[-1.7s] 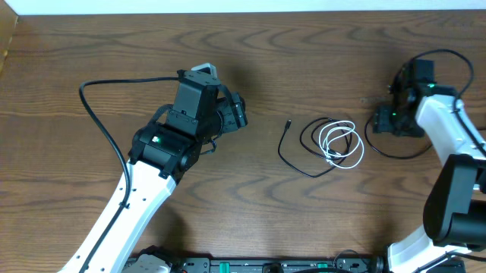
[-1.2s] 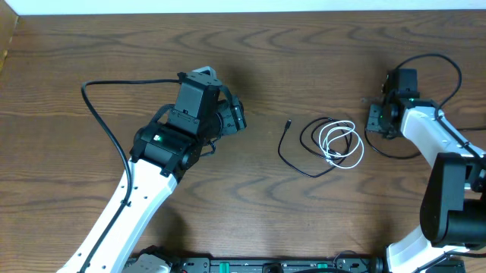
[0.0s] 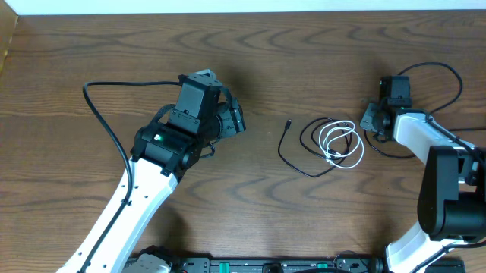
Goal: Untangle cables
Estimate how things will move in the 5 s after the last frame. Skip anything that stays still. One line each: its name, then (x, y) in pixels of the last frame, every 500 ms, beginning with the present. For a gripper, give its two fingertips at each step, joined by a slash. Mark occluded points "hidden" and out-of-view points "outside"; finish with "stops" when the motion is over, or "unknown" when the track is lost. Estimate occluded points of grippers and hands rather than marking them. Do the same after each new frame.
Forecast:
white cable: (340, 144) (340, 144) (340, 144) (340, 144) (340, 144) (340, 144) (340, 144) (340, 144) (340, 144) (332, 142) (317, 130)
thicker black cable: (416, 140) (416, 140) (416, 140) (420, 141) (424, 141) stops
robot's left gripper: (211, 119)/(240, 110) (212, 116)/(240, 107) (212, 116)/(240, 107) (212, 116)/(240, 107) (212, 116)/(240, 107) (212, 116)/(240, 107) (210, 119)/(239, 110) (201, 128)/(231, 119) (199, 130)/(230, 120) stops
robot's right gripper: (378, 122)/(378, 122) (376, 111)/(383, 114) (374, 108)/(383, 111) (377, 113)/(377, 113) (405, 104)/(405, 104) outside (438, 114)/(451, 128) (345, 131)/(367, 126) (340, 127)/(359, 113) (336, 123)/(336, 123) (301, 97)/(301, 97)

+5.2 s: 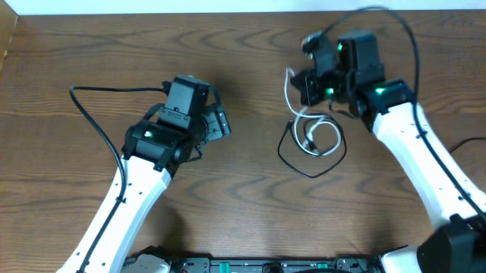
white cable: (310, 122) (290, 87) (262, 103) (260, 85) (239, 84) (234, 61) (282, 59) (329, 57) (315, 94) (265, 111) (265, 119)
thin black cable: (312, 144) (296, 129) (292, 128) (292, 128) (286, 126) (282, 127) stops
robot's left gripper: (192, 128)/(222, 117) (226, 112)/(254, 106) (243, 98)/(269, 96) (238, 97)/(262, 94) (220, 87)/(231, 84) (204, 82)/(208, 80) (201, 100)/(217, 92) (199, 106)/(219, 95) (196, 109)/(218, 98) (197, 110)/(221, 98) (200, 121)/(229, 118)
robot's right gripper: (293, 76)/(293, 76) (290, 43)/(290, 43) (265, 50)/(265, 50) (257, 47)/(257, 47) (253, 42)/(253, 42) (288, 46)/(288, 46) (325, 52)/(325, 52) (406, 24)/(406, 24) (469, 45)/(469, 45) (433, 49)/(439, 51) (353, 77)/(362, 75)

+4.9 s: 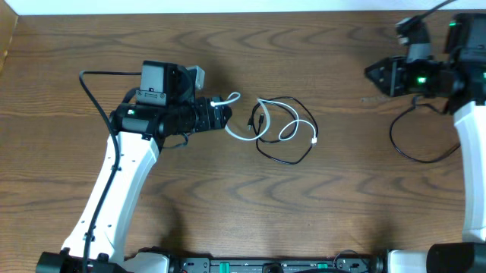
white cable: (264, 119) (269, 121) (273, 123) (275, 124) (276, 126) (276, 127) (276, 127) (274, 125) (271, 126) stops
robot's left gripper: (202, 118)/(230, 113) (215, 122)/(244, 126) (233, 122)/(258, 128) (236, 124)/(259, 130) (238, 128)/(261, 133) (240, 128)/(262, 133) (240, 129)/(262, 134) (235, 127)/(259, 132) (212, 121)/(241, 126) (186, 120)/(217, 114) (163, 126)/(192, 112)
robot's right gripper: (363, 73)/(372, 72) (309, 102)/(317, 95) (277, 128)/(279, 111) (260, 137)/(260, 119) (255, 137)/(254, 129) (255, 139)/(255, 131) (255, 133)/(255, 133) (243, 104)/(243, 104) (276, 104)/(280, 99) (274, 116)/(285, 109) (256, 124)/(270, 115)

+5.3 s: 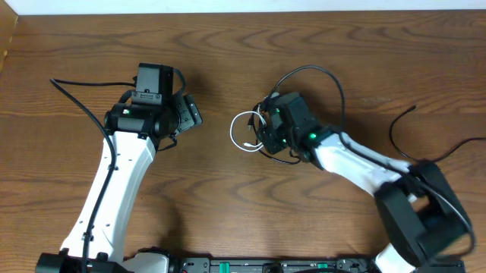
white cable: (269, 127) (267, 128) (302, 102) (375, 103) (414, 118) (430, 141) (413, 140) (412, 140) (429, 134) (447, 128) (464, 122)
robot's right gripper: (258, 135)/(271, 129) (260, 126)/(260, 126) (319, 82)/(319, 82) (446, 87)/(446, 87) outside outside (460, 108)/(482, 127) (409, 128)/(427, 136) (403, 137)/(408, 139) (434, 112)/(434, 112) (483, 101)/outside

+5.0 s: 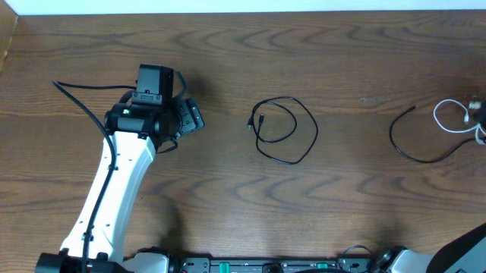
thin black cable: (282, 127) (282, 127) (282, 127) (282, 127) (282, 127) (282, 127) (283, 131) (285, 135) (287, 138) (284, 138) (279, 152)
robot's left gripper: (167, 131)/(196, 117) (167, 131)/(196, 117) (167, 134)/(197, 120) (190, 125)/(219, 117) (229, 127)/(257, 125) (240, 138)/(266, 134) (239, 142)/(265, 140) (251, 142)/(261, 141) (259, 142)/(260, 142) (269, 122)/(271, 122) (282, 126)/(283, 126)
robot's right gripper: (483, 101)/outside (376, 115)/(405, 130) (307, 129)/(338, 122) (307, 137)/(342, 133) (317, 142)/(353, 143) (317, 143)/(353, 144) (318, 144)/(354, 145) (317, 143)/(353, 144) (314, 142)/(349, 141) (295, 125)/(327, 124) (293, 129)/(322, 128)

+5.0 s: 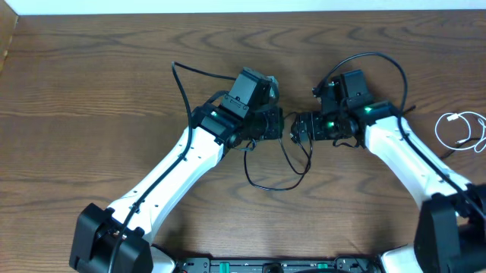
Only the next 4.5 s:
thin black cable: (279, 152) (294, 141) (309, 130) (392, 101) (452, 101) (459, 118) (456, 122) stops
robot's left gripper: (282, 126)/(283, 126) (285, 124)/(286, 124) (257, 125)/(279, 123) (245, 124)/(268, 123) (242, 124)/(266, 123) (234, 123)/(259, 121) (179, 136)/(207, 127) (153, 177)/(190, 164) (143, 180)/(184, 167) (129, 200)/(171, 190)
robot's right gripper: (293, 129)/(322, 128) (304, 127)/(304, 127) (317, 132)/(317, 132) (450, 86)/(450, 86) outside (469, 96)/outside (363, 107)/(397, 113) (339, 149)/(378, 147) (350, 158)/(393, 154) (360, 168)/(405, 162)

